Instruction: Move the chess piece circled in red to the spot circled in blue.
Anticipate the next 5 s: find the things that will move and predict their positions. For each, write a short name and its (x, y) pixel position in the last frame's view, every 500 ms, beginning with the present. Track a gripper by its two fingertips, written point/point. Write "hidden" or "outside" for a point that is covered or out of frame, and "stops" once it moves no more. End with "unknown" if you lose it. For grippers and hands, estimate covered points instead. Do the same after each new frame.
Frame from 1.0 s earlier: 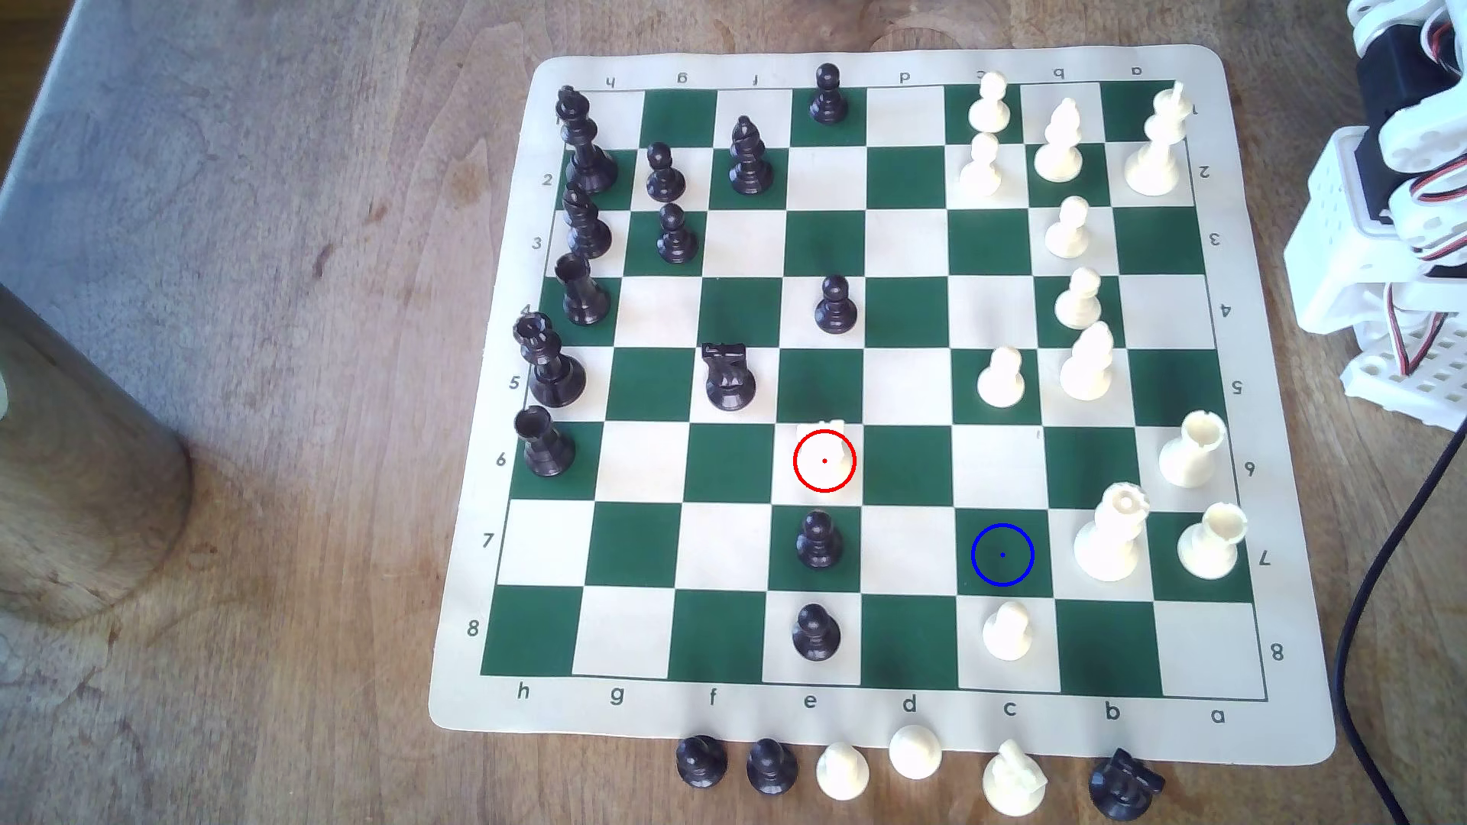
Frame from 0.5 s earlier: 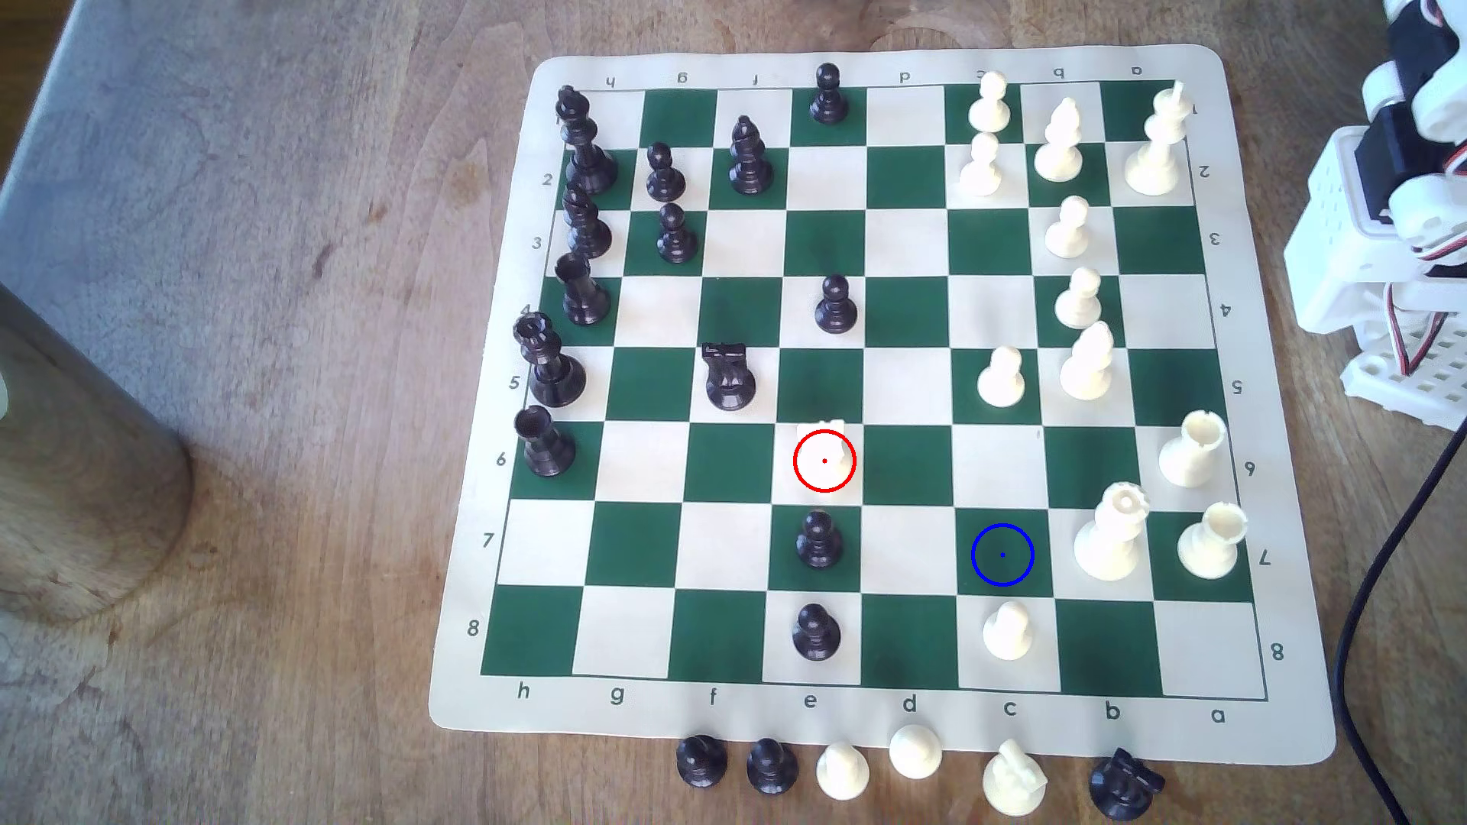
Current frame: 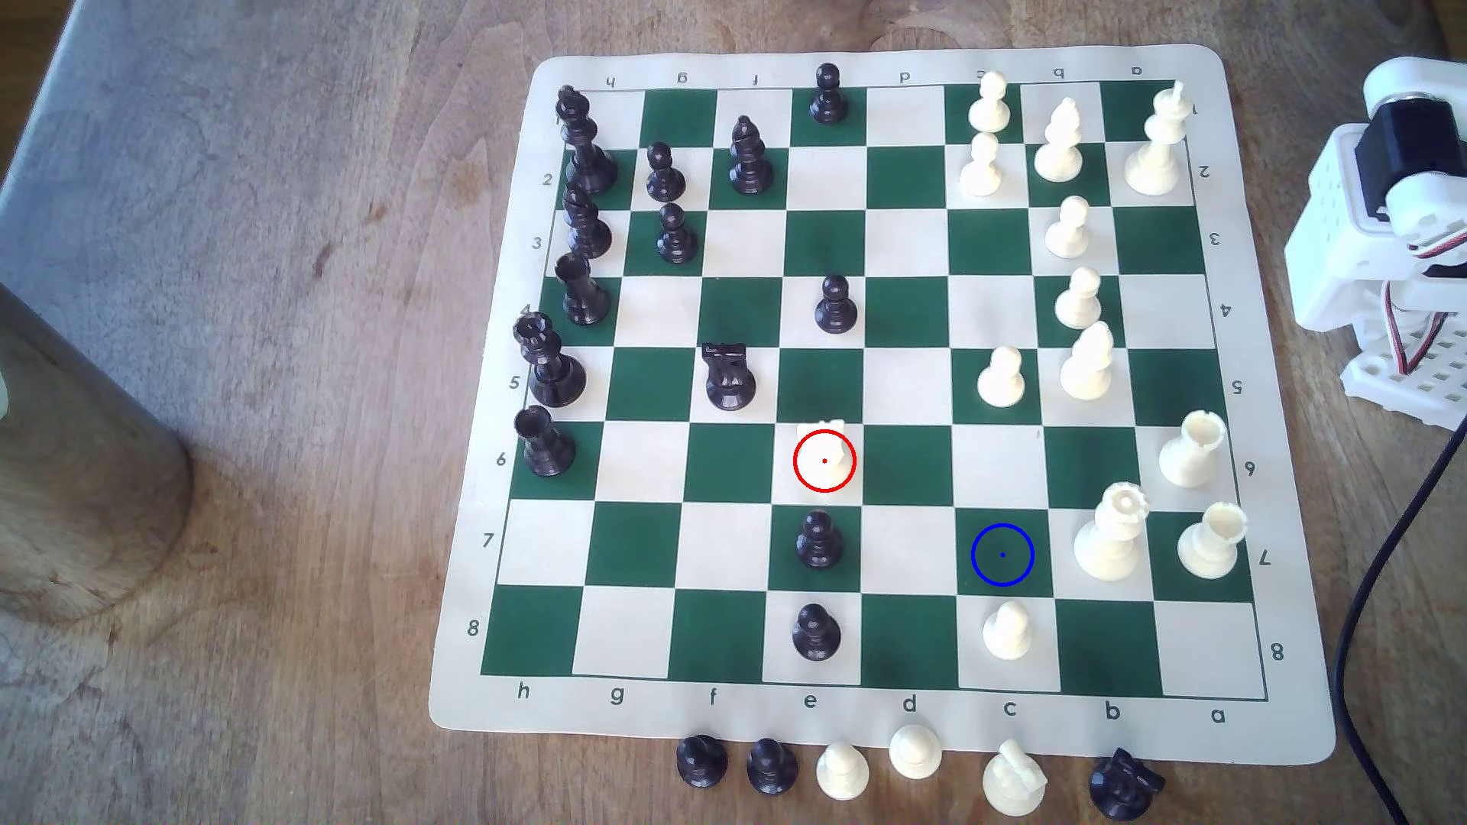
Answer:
white chess knight: (825, 456) (825, 456) (825, 456) (825, 456) (825, 456) (825, 456) (825, 456) (823, 454) (894, 473) (965, 493) (1020, 511)
gripper: outside (1023, 63)/(1024, 68) (961, 222)/(972, 254) (885, 337)/(888, 366) (853, 407)/(862, 440) (852, 433)/(861, 466) (827, 432)/(835, 463) (812, 432)/(813, 438) (804, 370)/(804, 376) (959, 431)/(961, 437) (1008, 496)/(1012, 502)

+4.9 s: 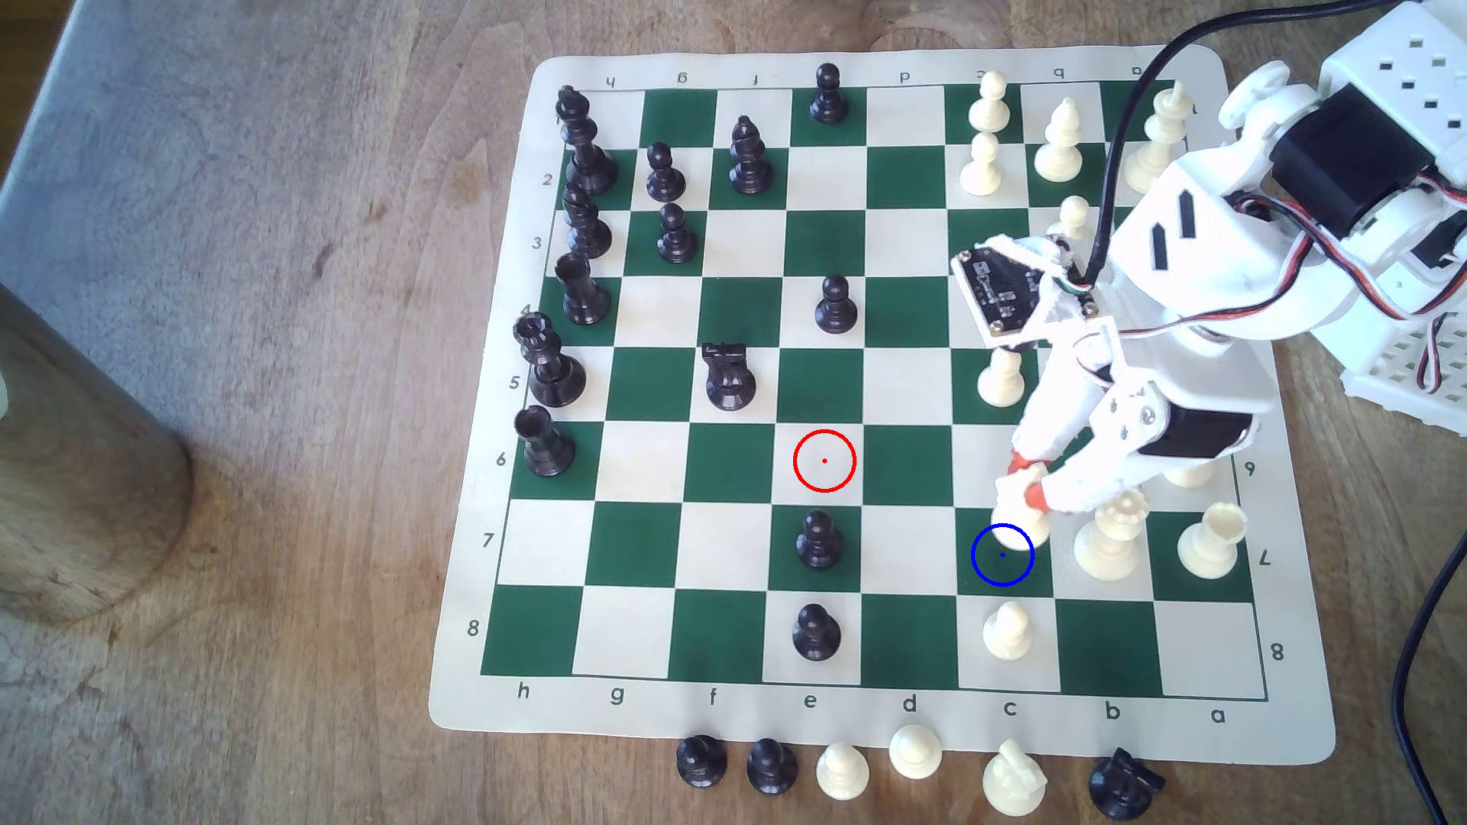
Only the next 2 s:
white chess knight: (1022, 509) (1013, 518) (1003, 526) stops
gripper: (1015, 491)/(1019, 498) (995, 512)/(999, 518) (986, 510)/(989, 517) (987, 511)/(992, 520) (1010, 502)/(1032, 542)

